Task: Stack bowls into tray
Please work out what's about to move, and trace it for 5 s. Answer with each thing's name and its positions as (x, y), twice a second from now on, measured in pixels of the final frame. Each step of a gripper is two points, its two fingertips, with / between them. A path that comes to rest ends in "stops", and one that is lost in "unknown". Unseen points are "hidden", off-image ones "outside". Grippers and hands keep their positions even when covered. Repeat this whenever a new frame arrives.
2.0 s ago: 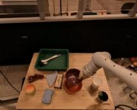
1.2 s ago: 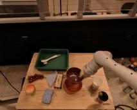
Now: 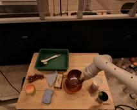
purple bowl: (75, 77) (74, 79) (74, 80) (75, 83) (75, 83) (75, 83) (74, 83) (75, 83) (72, 80) (72, 79) (73, 77)
red bowl: (73, 85) (73, 85) (73, 85) (73, 85) (73, 85) (73, 85) (73, 85) (73, 85) (71, 82) (72, 80) (72, 79)
robot's right gripper: (83, 81)/(81, 81) (84, 82)/(79, 82) (87, 83)/(75, 81) (87, 83)/(74, 81) (88, 83)/(75, 82) (87, 85)/(75, 82) (85, 86)/(74, 83) (82, 85)/(76, 84) (78, 85)/(77, 85) (79, 83)/(78, 83) (79, 81)/(78, 81)

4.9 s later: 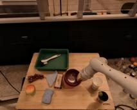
purple bowl: (73, 77) (72, 76) (71, 74) (70, 72) (69, 71) (68, 69) (67, 68) (66, 67) (65, 66) (64, 66) (63, 65)
red bowl: (72, 79) (71, 78) (70, 76) (69, 74) (68, 73) (67, 71) (66, 69) (65, 69) (65, 68) (64, 68) (63, 67)
robot's right gripper: (79, 82)/(78, 82) (80, 80)/(80, 80) (81, 78)/(80, 78) (81, 77)/(80, 77) (81, 77)/(80, 77) (78, 73)/(77, 73) (75, 71)/(74, 71) (73, 69)/(72, 69) (69, 68)/(68, 68) (67, 67)/(66, 67) (66, 65)/(65, 65)

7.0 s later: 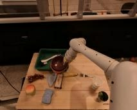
purple bowl: (59, 64) (57, 60) (55, 57) (55, 56) (55, 56) (55, 56) (56, 59) (58, 60) stops
red bowl: (59, 65) (57, 62) (55, 59) (55, 58) (55, 58) (55, 57) (56, 60) (58, 61) stops
robot's right gripper: (66, 65)/(65, 65) (63, 60)/(63, 61) (61, 58)/(61, 58) (62, 58)/(61, 58) (61, 58)/(60, 58) (64, 60)/(58, 58) (66, 60)/(55, 57) (66, 60)/(55, 57) (66, 58)/(54, 55) (65, 55)/(53, 53) (65, 54)/(53, 51)

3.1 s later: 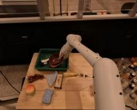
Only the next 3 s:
robot's right gripper: (66, 60)/(55, 57) (66, 60)/(55, 57) (65, 57)/(54, 55) (65, 55)/(53, 52) (65, 54)/(53, 51) stops

